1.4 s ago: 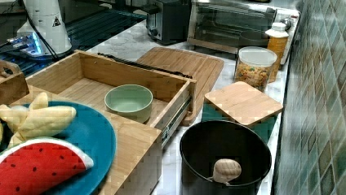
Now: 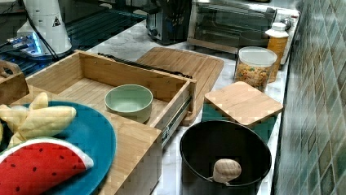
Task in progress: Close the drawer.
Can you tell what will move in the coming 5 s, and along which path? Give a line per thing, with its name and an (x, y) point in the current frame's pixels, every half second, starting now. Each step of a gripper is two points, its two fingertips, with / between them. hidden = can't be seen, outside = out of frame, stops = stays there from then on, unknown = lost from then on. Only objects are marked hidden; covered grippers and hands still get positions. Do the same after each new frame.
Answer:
wooden drawer with black handle: (112, 97) (112, 97) (112, 97) (112, 97) (112, 97) (107, 101) (97, 109) (86, 117) (71, 130) (58, 140) (58, 140)
light green bowl: (129, 103) (129, 103) (129, 103) (129, 103) (129, 103) (123, 108) (113, 117) (105, 123) hidden hidden hidden
black robot gripper: (174, 31)/(178, 31) (170, 52)/(174, 52) (166, 61)/(170, 61) (162, 70)/(166, 70) (158, 72)/(163, 73) (153, 75)/(157, 76) (146, 82)/(150, 83) (138, 89)/(142, 90) (123, 102)/(128, 103) (111, 112)/(116, 113) (112, 112)/(117, 113)

